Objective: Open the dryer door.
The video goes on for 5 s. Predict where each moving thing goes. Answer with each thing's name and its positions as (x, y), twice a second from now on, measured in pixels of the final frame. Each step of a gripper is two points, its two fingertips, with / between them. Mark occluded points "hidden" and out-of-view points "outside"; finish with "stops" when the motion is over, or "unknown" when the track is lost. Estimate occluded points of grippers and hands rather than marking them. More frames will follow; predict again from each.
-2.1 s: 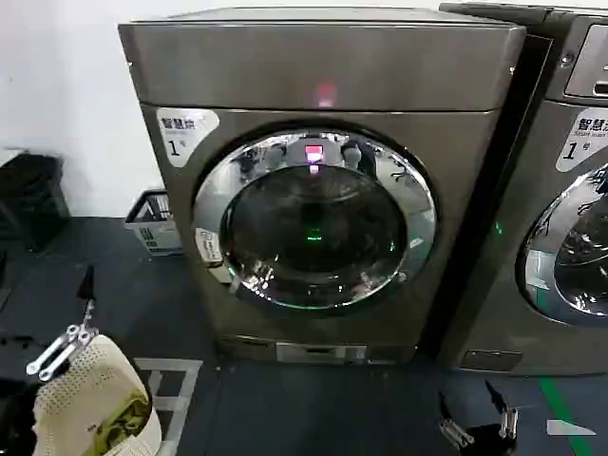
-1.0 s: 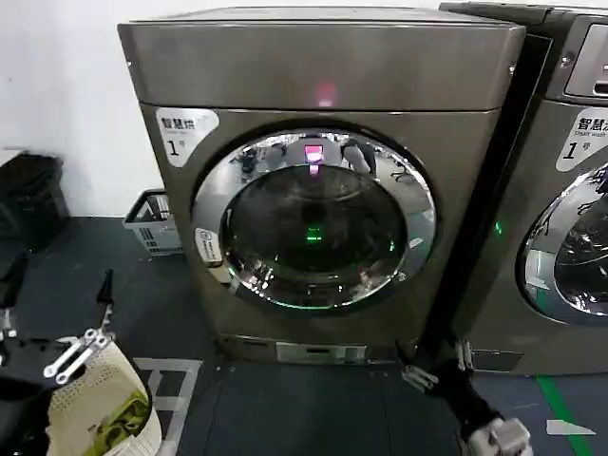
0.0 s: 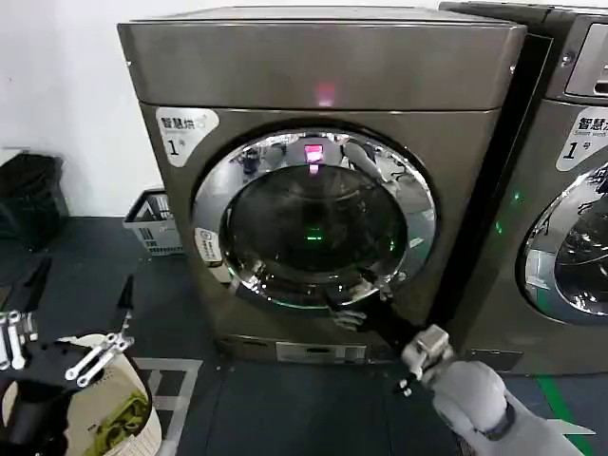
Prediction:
round chrome and glass dryer door: (314, 220) (314, 220) (314, 220) (314, 220) (314, 220) (314, 220) (314, 220) (314, 223) (311, 233) (308, 250) (313, 273)
left gripper: (49, 257)/(131, 276) (52, 258)/(133, 276) (57, 260)/(137, 278) (58, 261)/(139, 279) (58, 261)/(138, 279) (57, 261)/(137, 279) (58, 263)/(137, 279) (58, 263)/(138, 280) (57, 262)/(136, 279) (43, 255)/(119, 270) (86, 247)/(151, 268)
right gripper: (325, 294)/(357, 268) (282, 294)/(321, 259) (257, 282)/(295, 249) (236, 278)/(272, 244) (217, 270)/(251, 239) (198, 261)/(229, 234) (194, 268)/(220, 238) (192, 280)/(216, 245) (195, 311)/(217, 266) (205, 351)/(222, 297) (222, 401)/(231, 340)

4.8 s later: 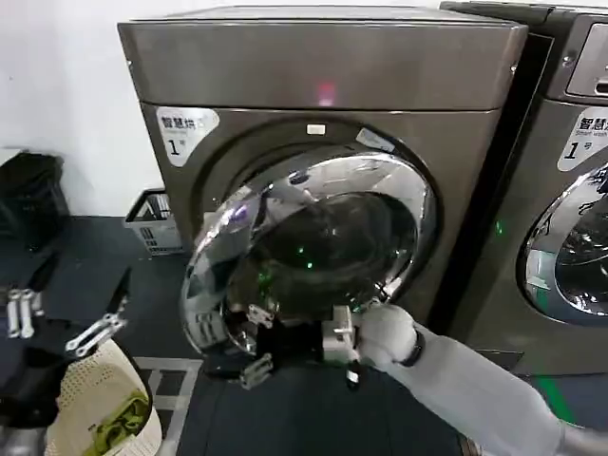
round chrome and glass dryer door: (308, 263) (320, 289) (338, 314) (371, 326) (423, 335) (490, 336) (531, 327) (550, 308) (553, 290) stops
left gripper: (57, 251)/(130, 266) (130, 240)/(181, 270) (216, 281)/(250, 336) (280, 302)/(315, 360) (344, 317)/(375, 375) (399, 315)/(423, 370) (439, 302)/(461, 357) (468, 289)/(490, 340) (480, 279)/(500, 327) (476, 288)/(497, 339) (396, 301)/(426, 353)
right gripper: (207, 373)/(227, 313) (243, 442)/(237, 380) (326, 454)/(293, 393) (412, 408)/(418, 352) (464, 380)/(494, 327) outside outside outside outside outside outside

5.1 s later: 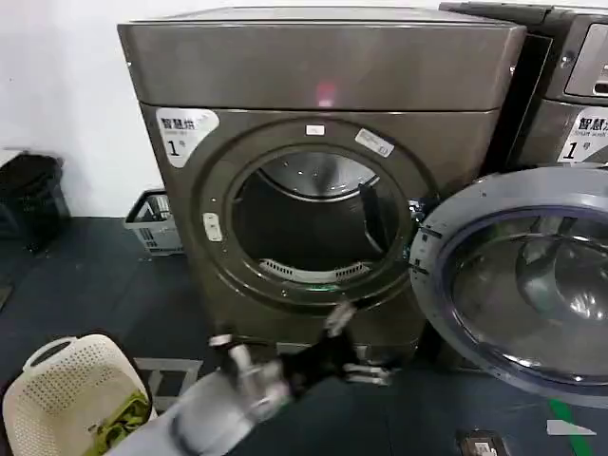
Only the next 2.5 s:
left gripper: (377, 303)/(409, 355) (243, 297)/(282, 326) (85, 343)/(129, 331) (11, 403)/(51, 368) (19, 421)/(54, 384) (29, 433)/(63, 395)

